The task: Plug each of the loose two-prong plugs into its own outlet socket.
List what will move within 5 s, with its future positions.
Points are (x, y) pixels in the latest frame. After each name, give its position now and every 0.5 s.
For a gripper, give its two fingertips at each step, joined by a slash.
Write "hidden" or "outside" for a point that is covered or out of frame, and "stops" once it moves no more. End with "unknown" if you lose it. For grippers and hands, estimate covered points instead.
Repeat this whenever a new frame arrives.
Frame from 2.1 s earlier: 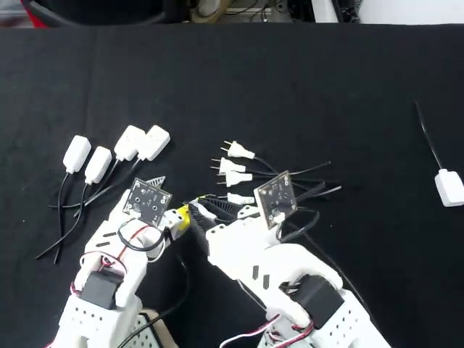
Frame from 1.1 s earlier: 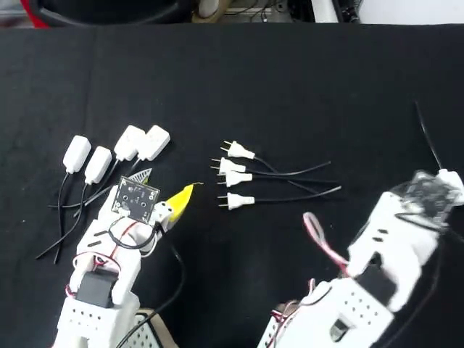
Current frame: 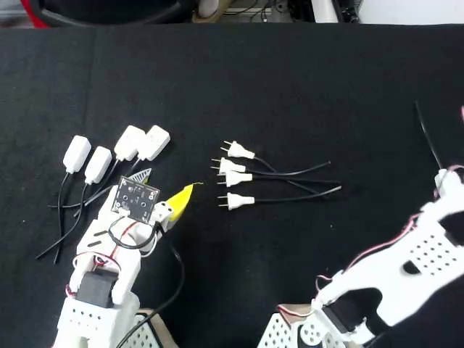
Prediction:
white outlet socket with black cord: (449, 184) (449, 184) (449, 184) (449, 184) (449, 184) (443, 180) (426, 174) (414, 177) stops
left gripper: (152, 169)/(194, 184) (151, 169)/(194, 184) (151, 169)/(194, 184) (151, 169)/(194, 184) (151, 169)/(194, 184) (150, 168)/(192, 184) (146, 167)/(189, 182) (145, 167)/(188, 181) (145, 167)/(188, 181) (145, 167)/(188, 181) (171, 196)/(209, 216)
right gripper: outside outside outside outside outside outside (440, 182)/(450, 173) (445, 175)/(455, 166) outside (429, 173)/(437, 165) (261, 162)/(270, 157)

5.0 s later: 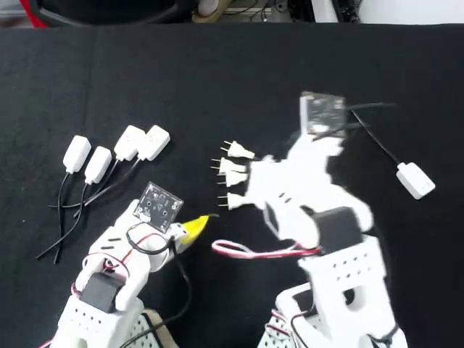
white two-prong plug with black cord: (269, 160) (204, 193) (199, 195) (204, 204) (212, 222) (216, 221) (218, 218) (217, 223) (223, 237) (225, 240) (225, 241)
left gripper: (171, 196)/(209, 216) (173, 196)/(209, 219) (172, 191)/(207, 216) (164, 187)/(201, 209) (132, 182)/(173, 195) (63, 194)/(104, 198) (78, 217)/(116, 222) stops
right gripper: (261, 162)/(270, 157) (194, 199)/(204, 194) (189, 205)/(201, 198) (193, 209)/(205, 198) (211, 221)/(220, 202) (230, 217)/(235, 194) (226, 210)/(231, 188) (219, 221)/(221, 199) (235, 206)/(233, 186) (234, 216)/(231, 197) (228, 230)/(222, 210)

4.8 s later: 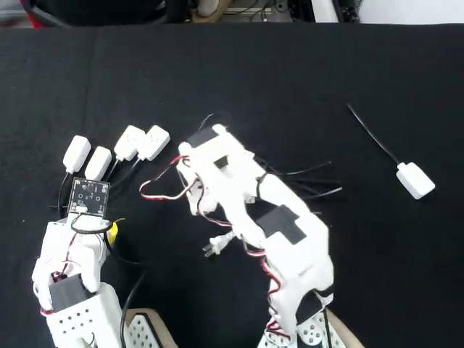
white two-prong plug with black cord: (225, 240) (226, 242) (226, 244) (226, 246) (224, 249) (224, 249) (225, 249) (227, 251) (232, 245) (252, 224) (257, 214)
right gripper: (227, 228)/(222, 209) (229, 232)/(223, 212) (232, 236)/(224, 216) (233, 239)/(224, 219) (235, 234)/(227, 215) (261, 214)/(257, 194) (287, 225)/(286, 204) (284, 228)/(284, 213) (290, 214)/(289, 208) (293, 177)/(291, 171) (297, 160)/(294, 152)

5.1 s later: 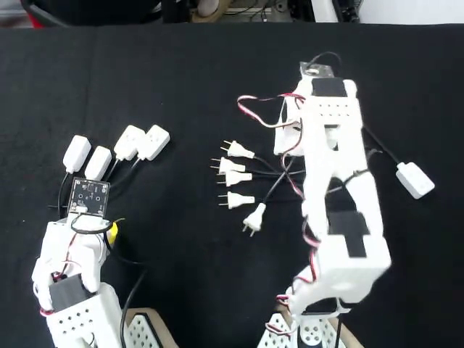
white two-prong plug with black cord: (257, 215) (257, 215) (259, 218) (281, 224) (302, 231) (318, 235) (301, 222) (284, 208) (259, 170) (256, 169) (240, 178)
left gripper: (78, 217)/(116, 222) (78, 217)/(116, 222) (78, 217)/(116, 222) (79, 218)/(116, 222) (79, 218)/(117, 222) (79, 218)/(117, 223) (79, 218)/(117, 223) (93, 214)/(130, 224) (155, 179)/(195, 199) (200, 167)/(237, 196) (204, 173)/(240, 204)
right gripper: (299, 161)/(296, 150) (259, 211)/(253, 194) (264, 216)/(252, 206) (285, 220)/(275, 212) (307, 223)/(297, 218) (322, 225)/(313, 223) (305, 215)/(295, 213) (279, 181)/(278, 178) (258, 161)/(268, 159) (248, 164)/(259, 161) (232, 173)/(244, 170)

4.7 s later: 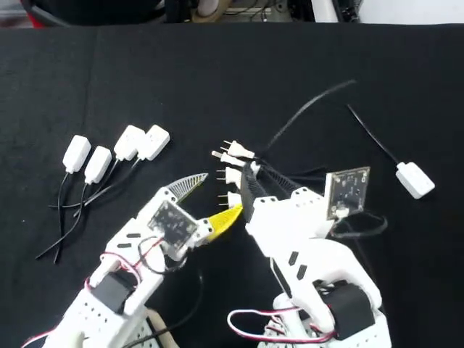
white two-prong plug with black cord: (254, 169) (231, 184) (220, 196) (218, 202) (216, 202) hidden (241, 245) (240, 246) (238, 249) (236, 251) (239, 235)
left gripper: (208, 173)/(243, 205) (202, 173)/(238, 203) (193, 170)/(230, 198) (184, 171)/(219, 197) (164, 195)/(193, 225) (140, 223)/(165, 256) (135, 224)/(159, 256) stops
right gripper: (246, 164)/(257, 160) (223, 180)/(235, 177) (214, 192)/(225, 188) (212, 200)/(222, 194) (218, 212)/(227, 205) (233, 227)/(242, 221) (235, 236)/(245, 231) (235, 242)/(245, 236) (233, 245)/(245, 238) (231, 249)/(244, 241) (237, 235)/(237, 218)

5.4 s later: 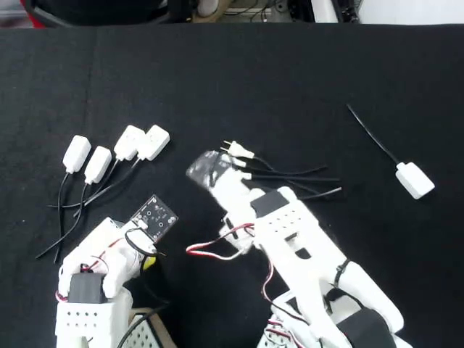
white two-prong plug with black cord: hidden hidden hidden (234, 225) (233, 225) hidden hidden hidden hidden hidden (243, 243)
right gripper: (244, 239)/(233, 221) (245, 239)/(230, 223) (244, 235)/(232, 222) (241, 230)/(233, 220) (242, 234)/(230, 225) (242, 238)/(228, 233) (242, 237)/(228, 232) (240, 237)/(228, 234) (239, 234)/(230, 236) (239, 232)/(231, 235) (239, 228)/(231, 231)

